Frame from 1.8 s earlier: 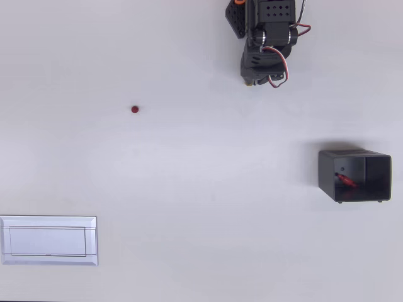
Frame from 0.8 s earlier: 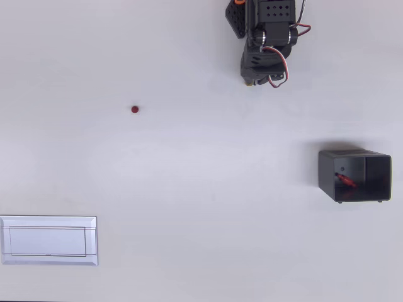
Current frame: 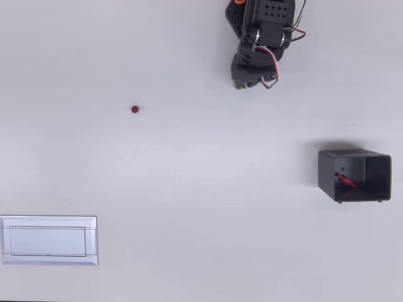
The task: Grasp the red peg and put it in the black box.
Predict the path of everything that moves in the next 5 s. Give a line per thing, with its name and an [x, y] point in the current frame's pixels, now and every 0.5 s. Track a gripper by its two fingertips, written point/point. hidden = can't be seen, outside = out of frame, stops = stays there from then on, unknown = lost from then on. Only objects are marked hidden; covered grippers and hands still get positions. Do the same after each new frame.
black robot gripper: [239, 88]/[245, 87] [198, 88]/[203, 91] [177, 94]/[183, 100] [171, 95]/[179, 105] [161, 96]/[172, 110] [151, 96]/[164, 116] [143, 98]/[158, 120] [137, 100]/[152, 123] [133, 101]/[149, 123] [131, 103]/[146, 125] [127, 105]/[142, 126]

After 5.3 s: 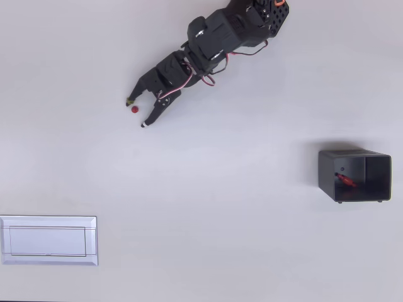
red peg: [135, 109] [135, 106] [137, 108] [169, 127] [223, 158] [278, 170] [311, 172] [342, 172] [362, 172] [359, 170] [356, 169]
black robot gripper: [127, 105]/[142, 126] [126, 106]/[131, 113] [129, 108]/[134, 115] [162, 128]/[168, 134] [216, 164]/[225, 166] [273, 179]/[283, 178] [307, 180]/[317, 177] [339, 181]/[349, 174] [356, 182]/[367, 174] [344, 184]/[356, 177] [317, 176]/[328, 172]

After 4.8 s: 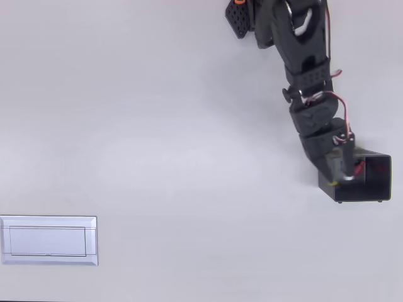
black robot gripper: [336, 185]/[349, 179] [280, 158]/[286, 156] [257, 120]/[263, 119] [251, 92]/[256, 92] [249, 85]/[255, 85] stops

